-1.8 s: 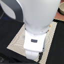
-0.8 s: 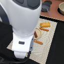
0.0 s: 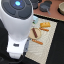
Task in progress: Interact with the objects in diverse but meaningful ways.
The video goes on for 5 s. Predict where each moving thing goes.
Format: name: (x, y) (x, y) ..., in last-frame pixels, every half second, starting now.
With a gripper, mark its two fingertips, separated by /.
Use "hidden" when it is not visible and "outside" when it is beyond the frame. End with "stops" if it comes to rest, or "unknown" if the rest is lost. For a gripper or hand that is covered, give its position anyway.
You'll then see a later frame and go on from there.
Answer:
gripper: (20, 44)/(21, 40) (19, 43)/(20, 39) (20, 41)/(21, 37) (17, 43)/(18, 40) (15, 44)/(16, 41) (14, 40)/(15, 37) (20, 31)/(20, 27) (29, 21)/(30, 19) (32, 20)/(33, 18) (32, 21)/(35, 19) (35, 23)/(38, 22)

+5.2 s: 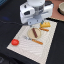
brown toy sausage: (35, 33) (35, 33) (35, 33) (35, 33) (35, 33) (36, 32) (39, 33) (39, 33) (37, 33) (36, 34) (37, 33)
gripper: (35, 24)/(38, 23) (34, 27)/(37, 26) (33, 29)/(36, 29) (33, 31)/(36, 31) (34, 30)/(37, 30) (35, 30)/(38, 29) (37, 29)/(40, 29) (37, 29)/(40, 29) (40, 25)/(44, 25) (41, 22)/(45, 21) (41, 22)/(45, 22)

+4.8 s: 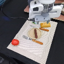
brown toy sausage: (36, 34) (38, 33) (38, 33) (37, 33) (36, 33) (36, 33) (36, 33) (38, 33) (40, 33) (42, 31) (47, 25)
gripper: (41, 22)/(45, 22) (41, 23)/(44, 23) (38, 29)/(41, 29) (37, 33)/(40, 33) (37, 33)/(40, 33) (37, 33)/(40, 33) (36, 34)/(40, 34) (37, 33)/(40, 33) (39, 33)/(42, 33) (40, 33)/(44, 33) (46, 26)/(50, 25)

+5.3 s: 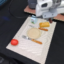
brown toy sausage: (49, 19) (49, 9) (49, 0) hidden hidden hidden hidden hidden hidden hidden (32, 3)
gripper: (48, 20)/(52, 19) (49, 10)/(52, 9) outside outside outside outside outside outside outside stops

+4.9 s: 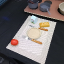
gripper: outside outside outside outside outside outside (29, 5)/(31, 3) (25, 13)/(28, 11) (23, 22)/(26, 20) (22, 31)/(24, 28) (19, 35)/(21, 32)

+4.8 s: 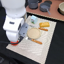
red toy tomato: (15, 42) (15, 42) hidden hidden hidden hidden hidden hidden hidden (34, 20) (35, 21)
gripper: (20, 34)/(22, 31) (18, 38)/(19, 35) (15, 42)/(17, 39) (14, 44)/(16, 41) (14, 45)/(16, 41) (14, 46)/(15, 43) (17, 45)/(18, 42) (25, 36)/(26, 33) (32, 24)/(31, 21) (35, 22)/(34, 19) (35, 23)/(34, 20)

